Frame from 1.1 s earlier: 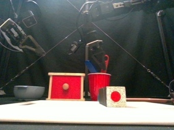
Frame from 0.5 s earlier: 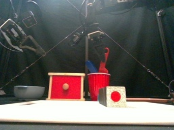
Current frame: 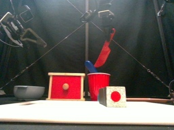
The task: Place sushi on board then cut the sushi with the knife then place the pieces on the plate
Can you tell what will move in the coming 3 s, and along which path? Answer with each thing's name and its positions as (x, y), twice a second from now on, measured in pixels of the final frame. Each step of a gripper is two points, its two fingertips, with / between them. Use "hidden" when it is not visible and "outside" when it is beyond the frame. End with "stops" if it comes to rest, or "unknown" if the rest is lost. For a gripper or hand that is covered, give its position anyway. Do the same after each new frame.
red plastic knife: (105, 51) (110, 41) (112, 37) (112, 40) (110, 46) (108, 53) (106, 59)
robot's left gripper: (41, 46)/(41, 46) (44, 36)/(44, 36) (49, 26)/(49, 26) (58, 29)/(56, 24) (68, 39)/(64, 28) (76, 56)/(74, 48) (81, 65)/(79, 58)
robot's right gripper: (106, 40)/(106, 40) (115, 26)/(115, 26) (120, 22)/(120, 24) (127, 33)/(126, 35) (127, 43)/(126, 45) (124, 47)/(123, 48) (122, 51)/(121, 53)

